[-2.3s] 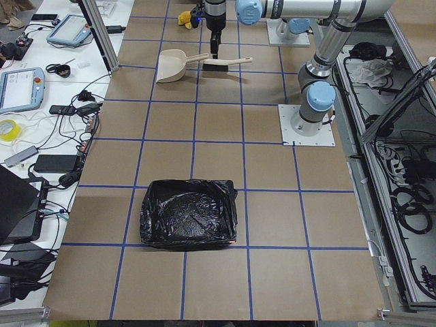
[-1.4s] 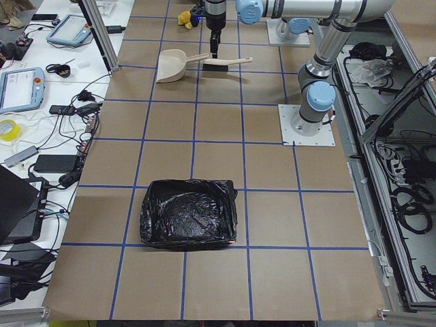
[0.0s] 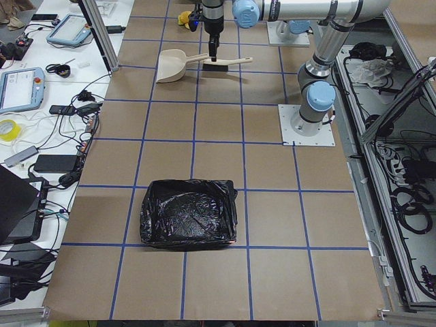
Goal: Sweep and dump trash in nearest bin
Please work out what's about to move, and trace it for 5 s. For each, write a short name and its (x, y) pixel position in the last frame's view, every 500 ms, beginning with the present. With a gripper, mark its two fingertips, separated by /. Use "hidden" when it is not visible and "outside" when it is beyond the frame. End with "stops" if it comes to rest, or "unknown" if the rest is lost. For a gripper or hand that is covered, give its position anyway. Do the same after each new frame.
robot's left gripper: (214, 62)/(217, 48) (218, 66)/(221, 52) (224, 63)/(227, 49) (232, 61)/(235, 48) (241, 65)/(242, 53) (244, 63)/(245, 51) (243, 64)/(245, 52) (245, 66)/(247, 55) (246, 67)/(248, 58) stops
robot's right gripper: outside (197, 6)/outside (190, 26)/(193, 17) (188, 51)/(190, 43) (193, 62)/(193, 53) (197, 66)/(196, 56) (198, 66)/(197, 58) stops

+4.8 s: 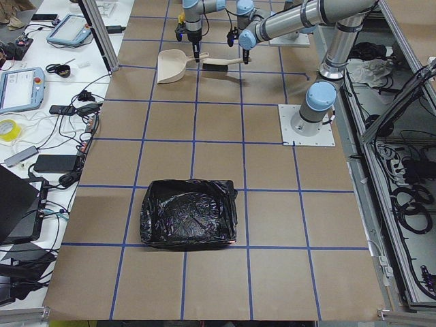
beige dustpan: (175, 65) (171, 56) (168, 37) (170, 25) (174, 16) (178, 7) (179, 3) (181, 0) (183, 2) (185, 5) (187, 7)
hand brush with black bristles: (221, 64) (220, 65) (212, 68) (203, 63) (194, 55) (185, 48) (182, 42) (181, 37) (183, 34) (184, 31) (186, 28)
robot's left gripper: (247, 65)/(247, 61) (246, 65)/(246, 61) (239, 68)/(239, 64) (227, 58)/(227, 55) (221, 52)/(221, 49) (214, 45)/(213, 42) (209, 36)/(208, 33) (207, 35)/(207, 32) (207, 31)/(206, 28) (208, 27)/(207, 24) (210, 25)/(208, 21)
robot's right gripper: (199, 64)/(199, 60) (196, 56)/(196, 53) (194, 35)/(193, 31) (195, 10)/(193, 7) outside outside outside outside outside outside outside

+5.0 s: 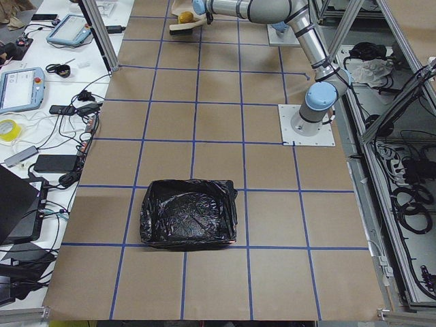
hand brush with black bristles: (186, 28) (185, 24) (188, 18) (192, 11) (197, 5) hidden hidden hidden (210, 4) stops
round yellow-orange lump: (186, 16) (186, 15) (184, 12) (181, 9) (182, 8) (183, 8) (183, 8) (183, 8) (182, 8) (181, 6) (180, 4)
yellow and green sponge: (182, 21) (182, 19) hidden hidden (185, 13) (188, 11) (193, 8) (195, 9) (195, 13) (194, 12) (192, 11)
robot's left gripper: (209, 25)/(208, 21) (209, 22)/(209, 18) (211, 17)/(210, 13) (216, 9)/(215, 6) (221, 0)/outside outside outside outside outside outside outside

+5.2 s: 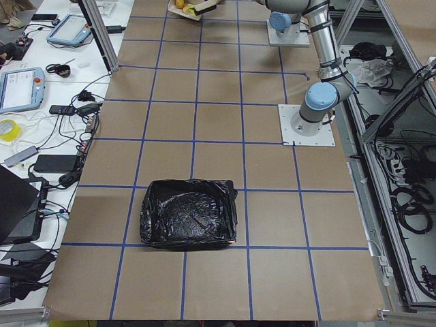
hand brush with black bristles: (209, 5) (197, 18) (186, 31) (199, 41) (211, 51) (220, 59) (222, 61) (223, 63) stops
robot's left gripper: outside (218, 11)/(217, 7) (213, 29)/(212, 26) (226, 44)/(226, 40) (242, 55)/(242, 51) (247, 57)/(247, 53) (248, 60)/(248, 57) (249, 62)/(249, 58) (249, 62)/(249, 59) stops

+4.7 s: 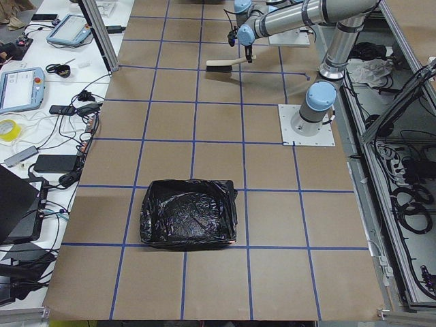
beige dustpan: hidden hidden hidden hidden (165, 2) (168, 20) (171, 38) (175, 54) (179, 61) (177, 62) (175, 63)
robot's left gripper: (251, 63)/(251, 60) (251, 65)/(251, 61) (248, 63)/(248, 56) (236, 55)/(237, 45) (213, 57)/(211, 46) (204, 71)/(204, 58) (202, 72)/(202, 59) (199, 71)/(201, 58) (199, 70)/(201, 57) (200, 67)/(202, 53) (203, 65)/(205, 51)
robot's right gripper: outside outside outside outside outside (183, 13)/(181, 10) (189, 36)/(189, 33) (202, 55)/(203, 51) (205, 60)/(205, 57) (202, 62)/(202, 58) (201, 63)/(201, 59)

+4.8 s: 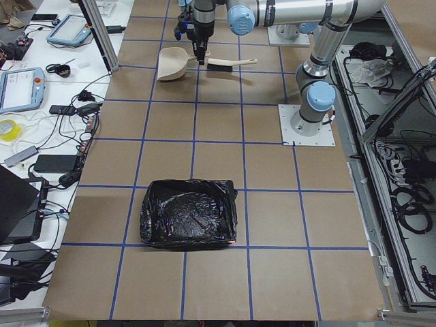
robot's left gripper: (202, 65)/(205, 51) (204, 65)/(206, 51) (204, 64)/(207, 50) (205, 61)/(208, 47) (213, 62)/(215, 47) stops

